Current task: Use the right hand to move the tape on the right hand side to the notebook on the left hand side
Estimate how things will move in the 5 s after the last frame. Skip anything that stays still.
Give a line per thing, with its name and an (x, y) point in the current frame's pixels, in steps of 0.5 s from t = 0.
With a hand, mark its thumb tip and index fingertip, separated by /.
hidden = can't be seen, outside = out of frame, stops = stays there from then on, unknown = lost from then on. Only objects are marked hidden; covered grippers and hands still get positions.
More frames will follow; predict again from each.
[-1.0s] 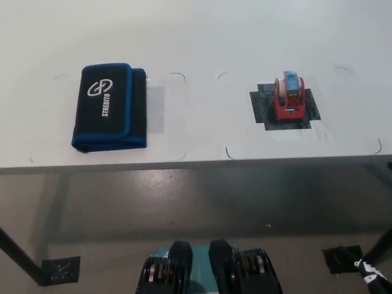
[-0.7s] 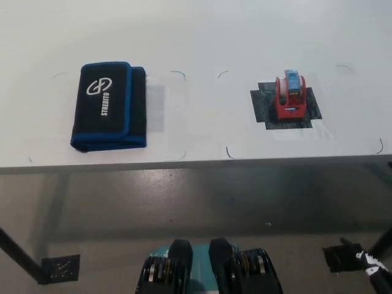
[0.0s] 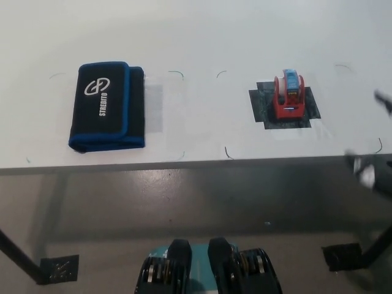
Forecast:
red tape dispenser: (289, 96) (292, 95) (293, 95) (294, 95) (292, 94) (291, 94) (292, 94) (285, 96) (252, 104) (241, 110) (239, 110)
right robot hand: (347, 153)/(375, 93) (319, 60)/(346, 5) (270, 29)/(297, 0) (275, 50)/(300, 7) (313, 66)/(337, 21) (316, 113)/(341, 73) (307, 122)/(330, 82) (281, 118)/(304, 82) (232, 84)/(257, 63) (210, 72)/(233, 55) (211, 71)/(232, 55)

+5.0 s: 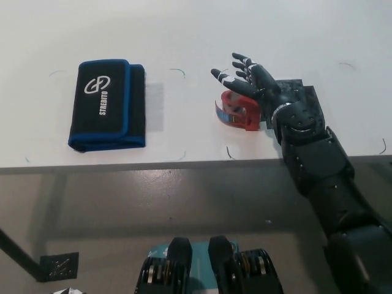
red tape dispenser: (239, 110) (241, 111) (237, 110) (228, 110) (198, 114) (192, 115) (193, 114) (196, 113) (195, 113) (194, 115) (191, 115)
right robot hand: (211, 71)/(232, 55) (216, 82)/(237, 61) (217, 94)/(238, 73) (209, 96)/(229, 77) (172, 103)/(195, 82) (165, 104)/(188, 84) (181, 96)/(201, 76) (219, 82)/(237, 55) (257, 75)/(281, 32) (296, 216)/(321, 154) (306, 288)/(329, 228)

